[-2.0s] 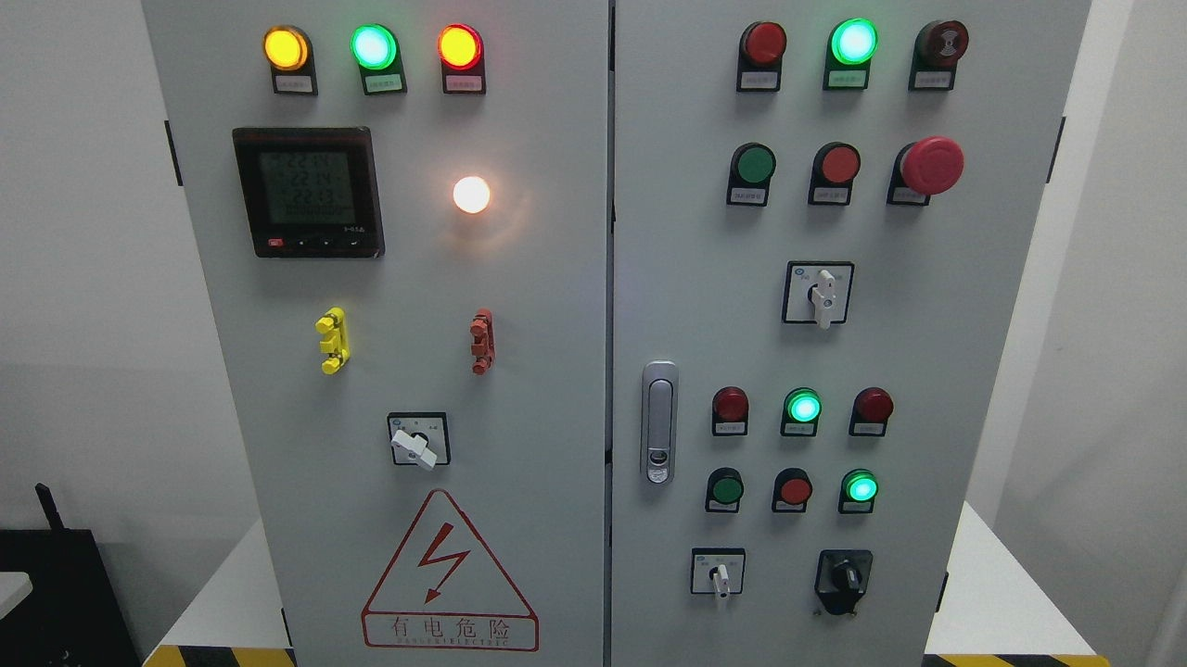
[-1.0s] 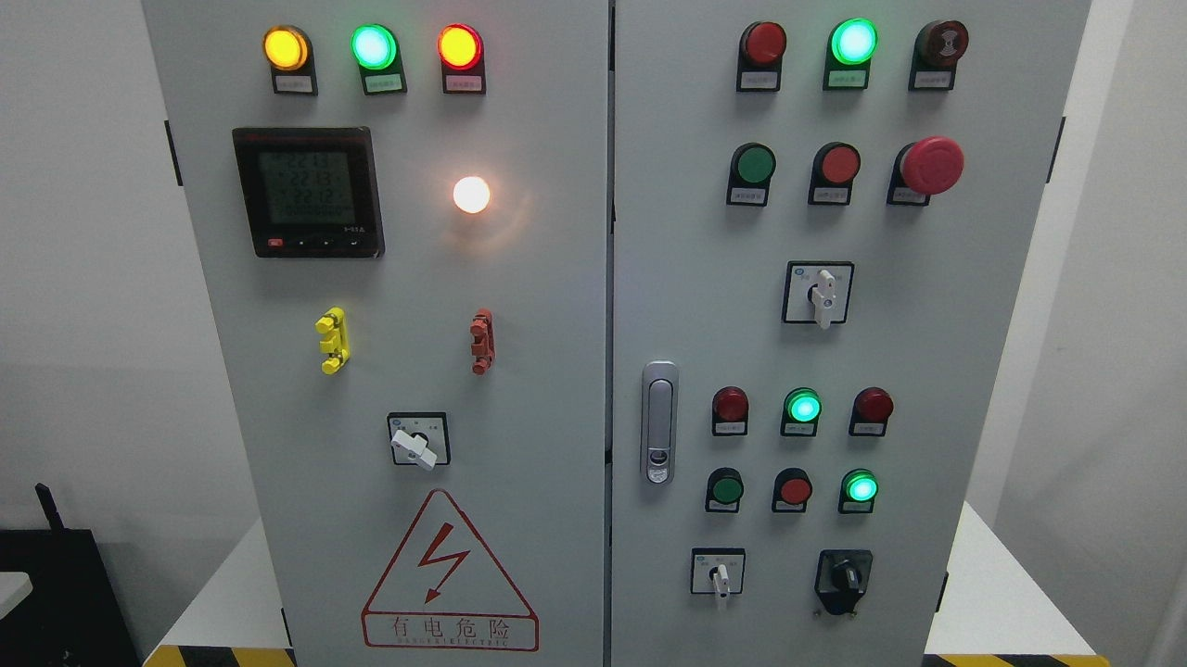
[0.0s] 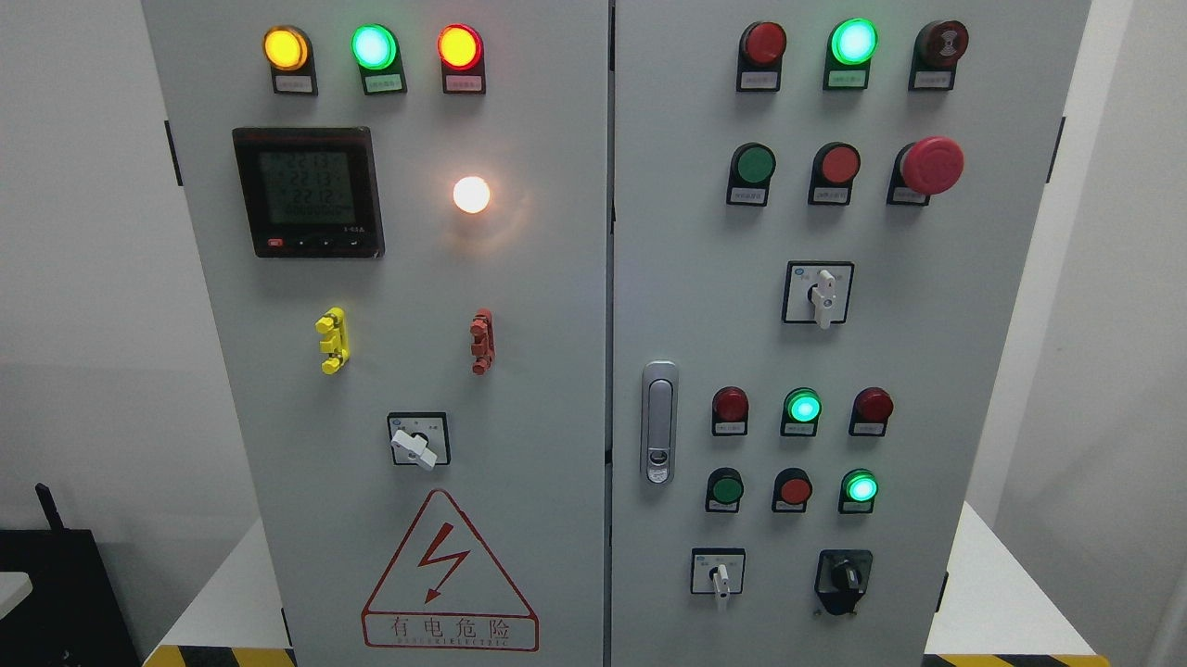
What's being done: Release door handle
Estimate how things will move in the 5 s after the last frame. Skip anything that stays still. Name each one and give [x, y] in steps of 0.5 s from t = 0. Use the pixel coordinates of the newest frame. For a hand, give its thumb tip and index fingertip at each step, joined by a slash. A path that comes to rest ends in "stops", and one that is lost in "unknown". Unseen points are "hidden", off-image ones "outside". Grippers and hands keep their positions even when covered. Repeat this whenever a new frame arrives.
five-fingered robot hand: outside outside outside outside [652, 665]/[694, 650] [639, 665]/[682, 626] [637, 665]/[681, 604] [637, 665]/[682, 579] [636, 664]/[682, 560] [640, 658]/[686, 543] [634, 645]/[683, 532]

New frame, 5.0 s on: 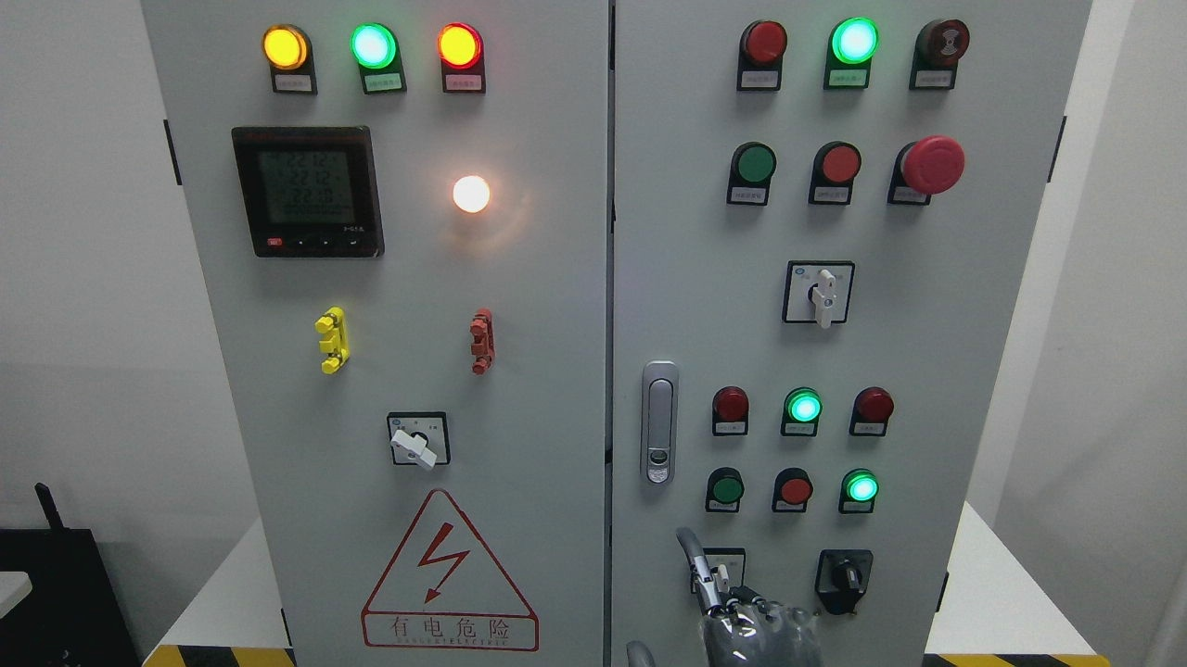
five-fingered robot hand: [634, 645]/[683, 532] [623, 630]/[670, 517] [614, 613]/[662, 502] [610, 603]/[656, 490] [607, 591]/[655, 479] [611, 583]/[658, 475] stops

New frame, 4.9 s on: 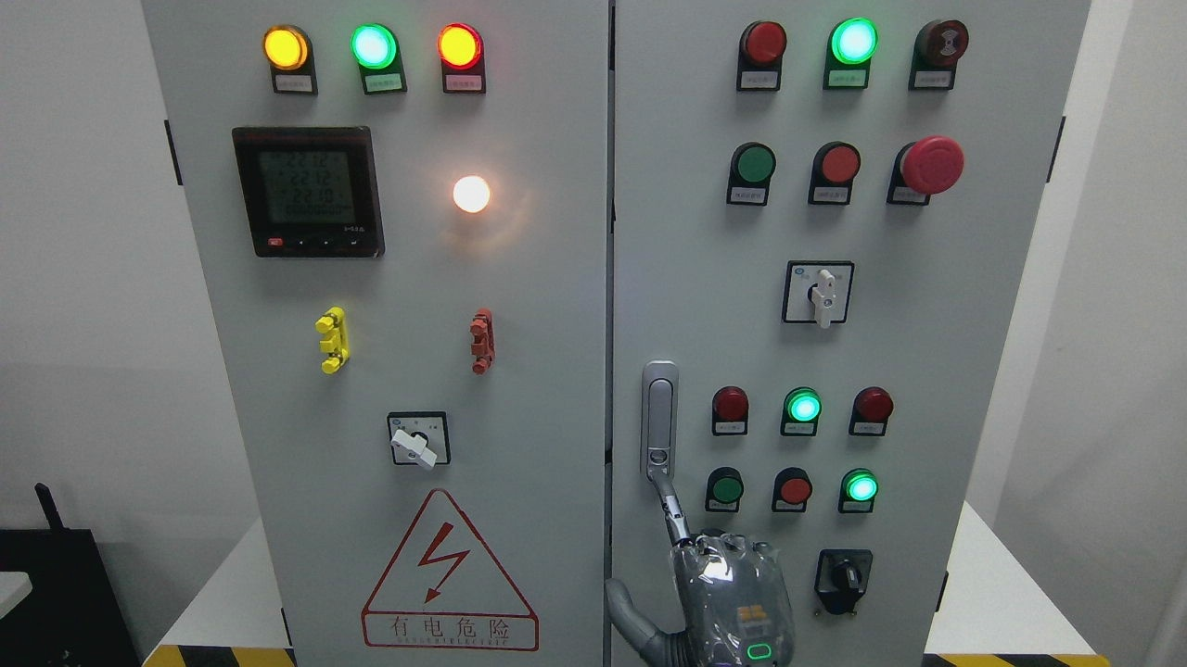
five-fingered robot hand: [612, 582]/[655, 471] [612, 583]/[655, 472] [612, 585]/[655, 474] [612, 585]/[655, 474] [611, 584]/[655, 474] [609, 582]/[655, 472] [608, 583]/[655, 472] [610, 593]/[655, 485] [612, 616]/[640, 547] [627, 627]/[655, 621] [638, 623]/[677, 661]

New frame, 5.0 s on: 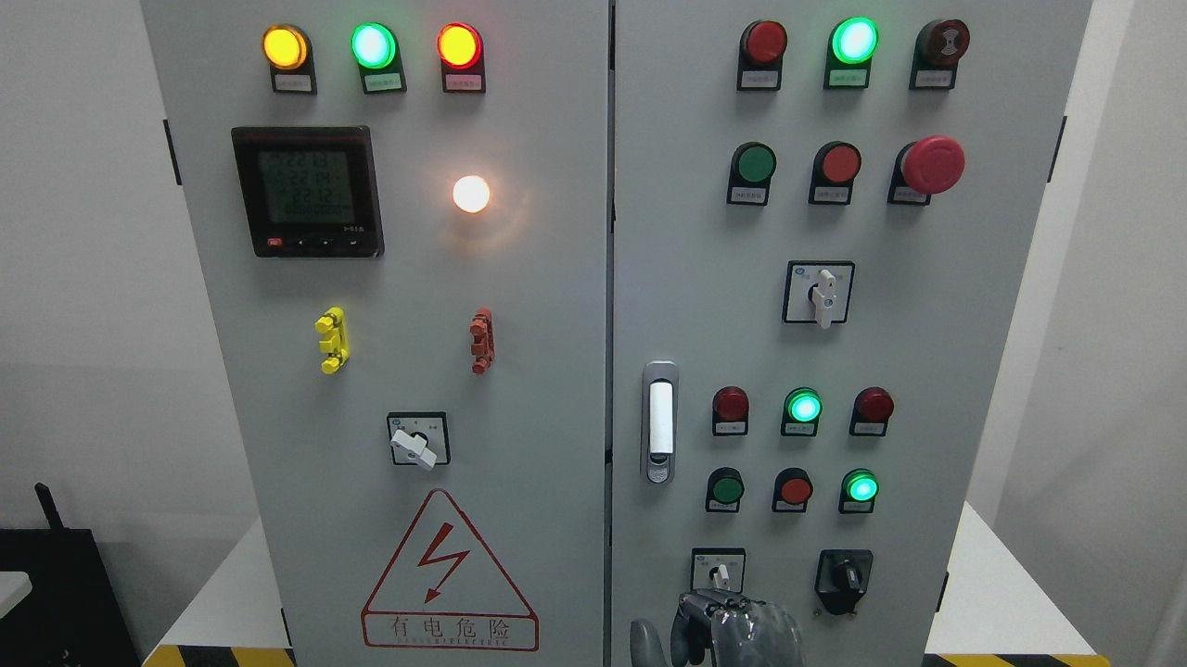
five-fingered robot hand: [638, 623]/[677, 661] [640, 610]/[690, 660] [637, 611]/[696, 654] [634, 613]/[701, 648] [638, 601]/[705, 635] [642, 589]/[710, 621] [645, 576]/[714, 608] [641, 555]/[709, 589] [637, 533]/[704, 571] [631, 513]/[699, 552] [632, 496]/[699, 535]

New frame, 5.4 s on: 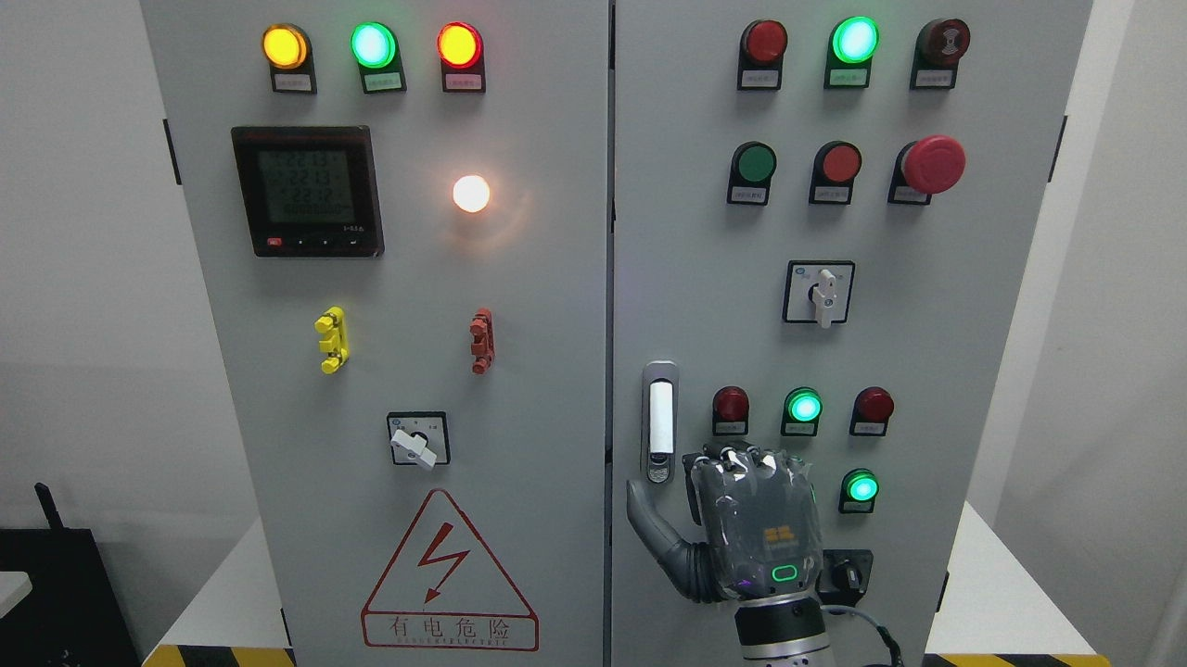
five-fingered robot hand: [632, 482]/[699, 521] [633, 473]/[698, 515] [631, 470]/[696, 511] [629, 467]/[694, 507] [629, 462]/[694, 503] [630, 458]/[695, 501] stops

